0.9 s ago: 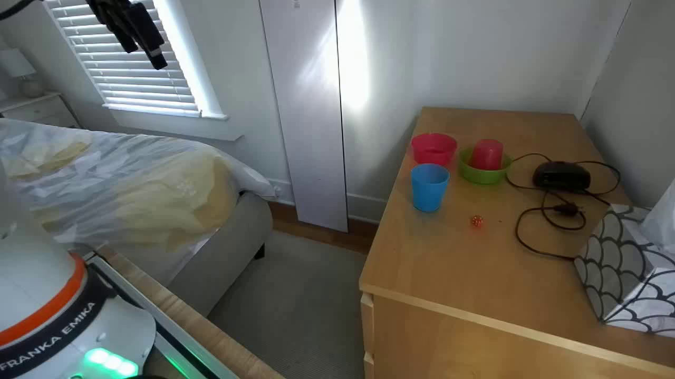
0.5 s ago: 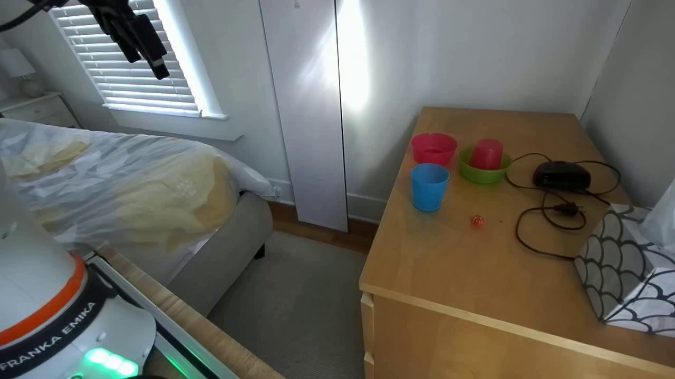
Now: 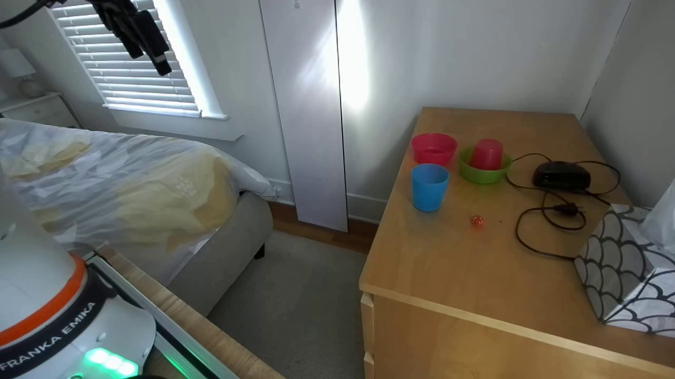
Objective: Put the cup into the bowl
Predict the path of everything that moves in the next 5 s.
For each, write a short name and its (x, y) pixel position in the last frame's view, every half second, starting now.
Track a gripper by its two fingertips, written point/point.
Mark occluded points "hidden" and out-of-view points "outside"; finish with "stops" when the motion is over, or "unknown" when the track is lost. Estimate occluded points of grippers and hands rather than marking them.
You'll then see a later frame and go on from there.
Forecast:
blue cup: (429, 187) (429, 187) (429, 187) (429, 187) (429, 187) (429, 187) (429, 187) (429, 187) (429, 187) (430, 185) (435, 160)
gripper: (169, 73)/(142, 58) (225, 58)/(202, 36) (302, 76)/(278, 55) (357, 96)/(329, 82) (403, 115)/(371, 104) (413, 122)/(381, 110) (424, 142)/(392, 130) (432, 162)/(401, 151) (430, 173)/(406, 164) (420, 174)/(413, 171) (425, 150)/(423, 150)

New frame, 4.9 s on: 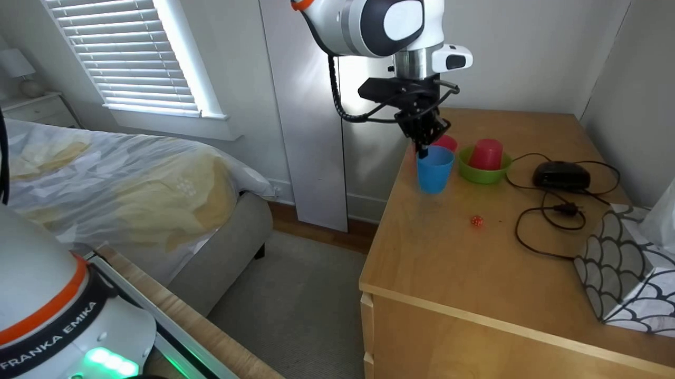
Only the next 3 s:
blue cup: (435, 168) (437, 105) (438, 105) (440, 109) (440, 116) (439, 132) (439, 141)
gripper: (423, 157)/(422, 156) (424, 95)/(423, 94) (428, 87)/(426, 86) (430, 96)/(429, 96) (428, 106)/(426, 106) (429, 123)/(427, 123) (429, 132)/(425, 132)

